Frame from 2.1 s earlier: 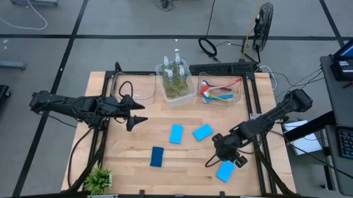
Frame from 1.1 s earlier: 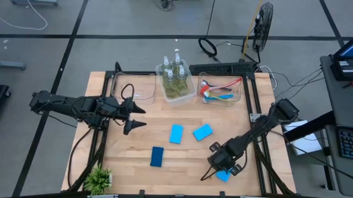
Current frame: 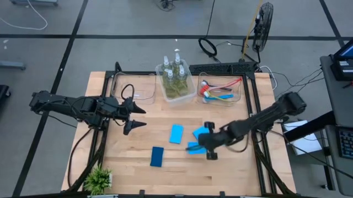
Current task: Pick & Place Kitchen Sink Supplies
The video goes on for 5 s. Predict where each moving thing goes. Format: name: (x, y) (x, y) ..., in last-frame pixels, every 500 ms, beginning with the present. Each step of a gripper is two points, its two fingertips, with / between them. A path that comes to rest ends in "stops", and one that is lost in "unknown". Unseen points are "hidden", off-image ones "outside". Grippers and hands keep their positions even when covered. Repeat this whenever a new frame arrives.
light blue sponge: (197, 148) (179, 114) (176, 96) (176, 94) (175, 96) (174, 96) (155, 90) (137, 84) (131, 83) (128, 85) (128, 88)
robot's left gripper: (147, 113)/(147, 124) (153, 108)/(152, 120) (166, 102)/(168, 113) (172, 94)/(176, 104) (174, 89)/(179, 97) (176, 94)/(177, 94) (157, 87)/(158, 87) (138, 81)/(138, 81) (129, 80)/(129, 80) (128, 85)/(129, 85) (126, 85)/(130, 86)
robot's right gripper: (202, 143)/(202, 143) (182, 108)/(182, 108) (181, 93)/(181, 93) (182, 93)/(182, 93) (181, 96)/(181, 96) (180, 98)/(180, 98) (191, 105)/(193, 102) (199, 104)/(201, 100) stops

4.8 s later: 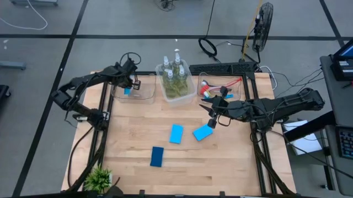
blue sponge with navy scouring side: (157, 157) (157, 157) (157, 157) (157, 157) (157, 157) (157, 157) (158, 157) (158, 157) (151, 157) (146, 157) (146, 157)
robot's left gripper: (127, 85)/(129, 86) (123, 84)/(130, 86) (125, 86)/(131, 88) (139, 105)/(143, 107) (147, 131)/(151, 133) (149, 150)/(153, 151) (149, 156)/(154, 157) (150, 154)/(155, 155) (142, 150)/(145, 151) (145, 146)/(147, 147) (146, 155)/(150, 159)

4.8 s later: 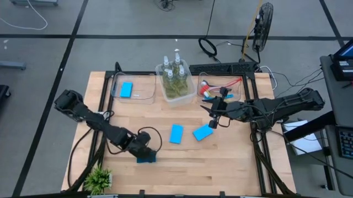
blue sponge with navy scouring side: (146, 157) (146, 157) (146, 157) (146, 157) (146, 156) (149, 153) (152, 147) (150, 136) (149, 127) (140, 99) (129, 80)
robot's left gripper: (148, 153)/(151, 155) (144, 156)/(147, 162) (146, 158)/(146, 165) (146, 157)/(146, 164) (145, 157)/(145, 158) (146, 157)/(146, 157) (154, 149)/(154, 150) (144, 140)/(144, 140) (152, 131)/(152, 131) (139, 98)/(139, 98) (129, 82)/(129, 82)

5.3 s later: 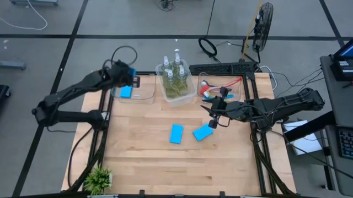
blue sponge with navy scouring side: (130, 78) (140, 78) (140, 84) (138, 88) (136, 88) (137, 89) stops
robot's left gripper: (131, 78)/(131, 78) (141, 79)/(141, 79) (140, 84)/(140, 84) (137, 88)/(138, 88) (135, 88)/(137, 88) (132, 88)/(136, 88) (131, 88)/(137, 88) (134, 89)/(137, 90) (132, 88)/(134, 89) (133, 88)/(135, 89) (145, 83)/(147, 83)

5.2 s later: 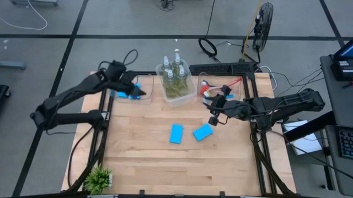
light blue sponge: (176, 134) (176, 134) (176, 134) (176, 134) (176, 134) (176, 134) (176, 134) (176, 134) (176, 133) (171, 130) (166, 128)
robot's left gripper: (144, 92)/(146, 93) (154, 112)/(156, 113) (171, 124)/(173, 126) (173, 134)/(176, 135) (173, 131)/(176, 132) (172, 128)/(175, 129) (173, 133)/(176, 134) (171, 131)/(177, 132) (169, 130)/(175, 132) (169, 134)/(171, 134) (161, 125)/(161, 125)
robot's right gripper: (203, 102)/(205, 98) (204, 102)/(205, 98) (205, 102)/(207, 98) (218, 108)/(219, 105) (226, 117)/(225, 114) stops

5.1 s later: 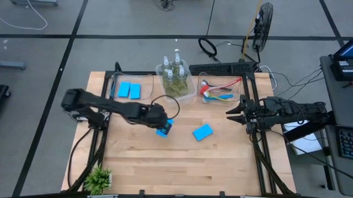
light blue sponge: (165, 127) (171, 130) (151, 145) (165, 135) (142, 111) (137, 100) (132, 89) (132, 84) (134, 85) (136, 89) (138, 90)
robot's left gripper: (163, 123)/(163, 123) (174, 124)/(174, 124) (155, 140)/(155, 140) (165, 131)/(165, 131) (138, 109)/(138, 109) (129, 79)/(129, 79) (123, 81)/(123, 81) (123, 82)/(123, 82) (130, 83)/(130, 83) (135, 87)/(136, 87) (133, 86)/(139, 86)

